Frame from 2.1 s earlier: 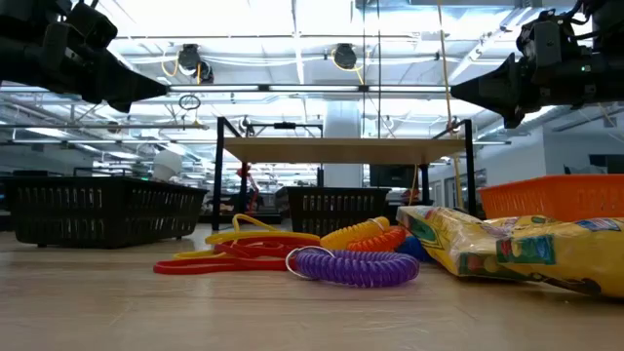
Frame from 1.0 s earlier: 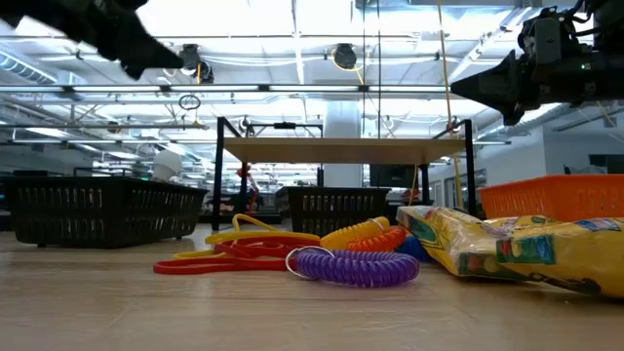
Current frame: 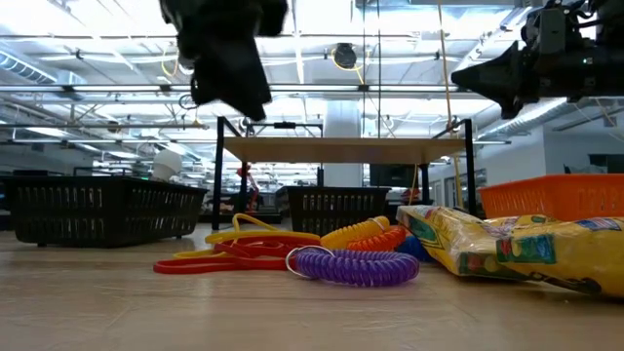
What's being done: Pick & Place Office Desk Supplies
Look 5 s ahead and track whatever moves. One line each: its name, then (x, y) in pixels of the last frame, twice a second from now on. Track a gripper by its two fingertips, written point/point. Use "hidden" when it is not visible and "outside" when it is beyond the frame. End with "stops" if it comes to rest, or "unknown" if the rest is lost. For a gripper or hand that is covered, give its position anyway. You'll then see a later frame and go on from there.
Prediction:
yellow rubber band: (261, 232) (261, 232) (261, 232) (261, 232) (261, 232) (263, 221) (273, 164) (214, 92) (156, 20) hidden (127, 8)
yellow rubber band: (230, 250) (230, 250) (230, 250) (230, 250) (230, 250) (232, 244) (244, 217) (236, 232) (228, 246) stops
robot's left gripper: (267, 121)/(271, 104) (265, 191)/(278, 180) (248, 215)/(262, 210) (248, 215)/(261, 210) (245, 230)/(258, 228) (248, 231)/(252, 230) (271, 107)/(271, 107) outside outside outside outside

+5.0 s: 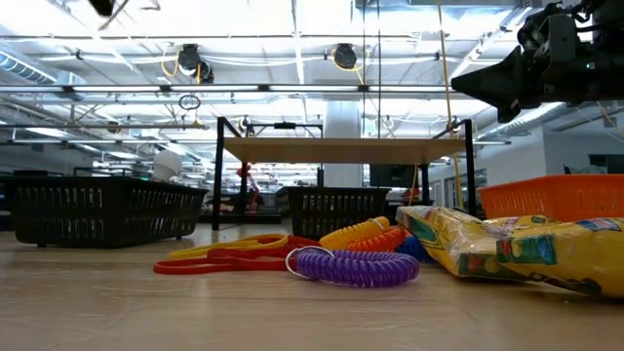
yellow rubber band: (127, 8) (136, 49) (136, 86) (124, 63) (128, 101) (123, 151) (112, 187) (102, 223) (99, 230) stops
robot's left gripper: outside (153, 33)/(153, 33) (146, 57)/(146, 57) (150, 45)/(150, 45) (153, 85)/(153, 85) (141, 145)/(141, 145) (134, 169)/(130, 168) (149, 100)/(135, 91) outside (166, 53)/(166, 53) (176, 94)/(176, 93)
robot's right gripper: (458, 89)/(458, 89) (459, 97)/(459, 97) (459, 104)/(459, 104) (459, 103)/(459, 103) (459, 99)/(459, 99) (459, 99)/(459, 99) (459, 100)/(459, 100) (459, 98)/(459, 98) (464, 93)/(464, 93) (461, 85)/(461, 85) (427, 65)/(426, 66)

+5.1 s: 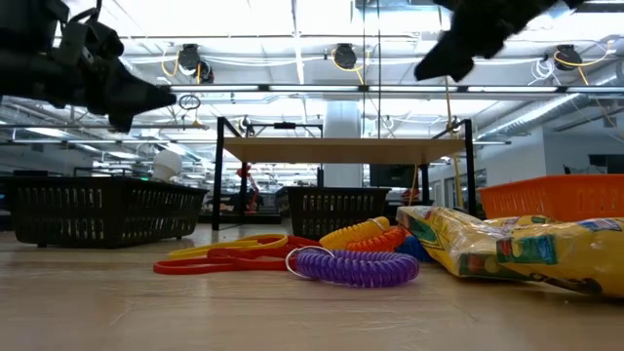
yellow coil keychain: (355, 234) (355, 234) (355, 234) (355, 235) (356, 236) (347, 124) (391, 66) (449, 29) (494, 3) (482, 16) (470, 30)
robot's left gripper: (177, 101)/(177, 100) (176, 112)/(175, 110) (176, 112)/(175, 110) (176, 112)/(175, 110) (176, 108)/(176, 107) (178, 96)/(178, 96) (179, 88)/(179, 87) (179, 89)/(179, 88) (180, 91)/(180, 90) (179, 103)/(179, 102) (179, 104)/(179, 102)
robot's right gripper: (418, 64)/(416, 69) (379, 62)/(363, 79) (359, 135)/(338, 147) (368, 218)/(354, 217) (373, 218)/(366, 217) (351, 119)/(350, 119) outside outside outside (497, 16)/(497, 16) (462, 9)/(462, 10)

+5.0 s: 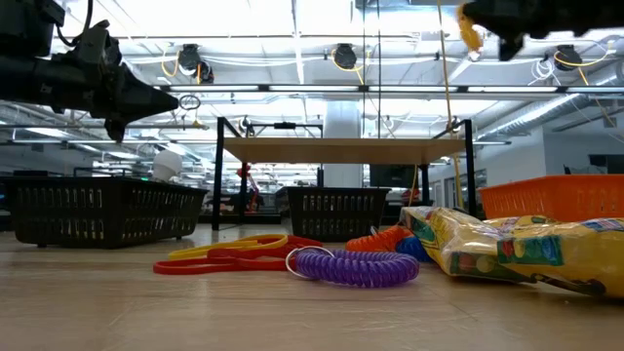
yellow coil keychain: (470, 30) (395, 87) (354, 140) (331, 170) (326, 205) (331, 228) stops
robot's left gripper: (179, 104)/(179, 102) (180, 102)/(180, 101) (180, 103)/(180, 102) (180, 104)/(180, 102) (180, 104)/(180, 102) (179, 104)/(180, 103) (180, 104)/(180, 102) (180, 104)/(180, 102) (179, 108)/(179, 106) (179, 110)/(179, 108) (178, 117)/(178, 115)
robot's right gripper: (462, 9)/(462, 10) (384, 60)/(384, 60) (355, 121)/(355, 121) (334, 147)/(334, 147) (342, 126)/(341, 137) (406, 56)/(401, 66) (438, 35)/(438, 36) (453, 58)/(453, 58) (474, 38)/(474, 38) (538, 73)/(513, 102) outside/(561, 115)

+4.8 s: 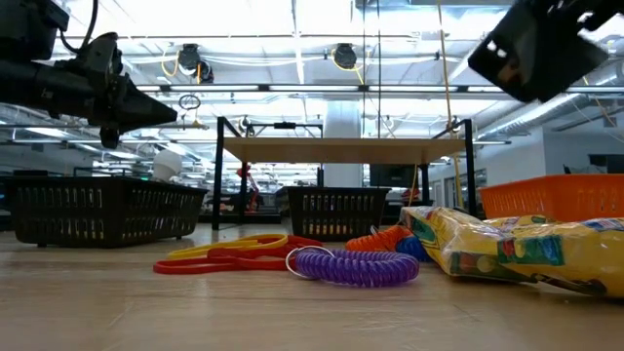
yellow crayon pack: (573, 257) (579, 256) (577, 257) hidden hidden hidden (534, 21) (536, 45) (538, 74) (557, 127) (576, 181)
robot's right gripper: outside/(535, 71) outside/(593, 198) outside/(603, 253) outside outside outside outside/(515, 9) outside (533, 72)/(528, 77) (547, 153)/(543, 156) (565, 196)/(561, 198)

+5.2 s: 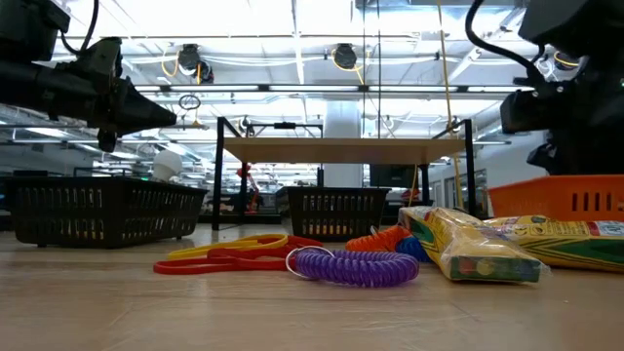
robot's left gripper: (177, 120)/(178, 118) (177, 120)/(178, 118) (177, 120)/(178, 119) (177, 120)/(178, 119) (176, 124)/(177, 122) (184, 105)/(184, 104) (229, 75)/(229, 74) (254, 147)/(246, 137) (215, 214)/(199, 208) (213, 269)/(200, 275) (199, 274)/(199, 275)
robot's right gripper: (570, 208)/(563, 209) (586, 197)/(564, 209) (470, 43)/(457, 65) (476, 22)/(475, 24) (485, 41)/(485, 41) (496, 24)/(496, 24) (498, 22)/(498, 22) (498, 21)/(498, 21) (497, 26)/(497, 26) stops

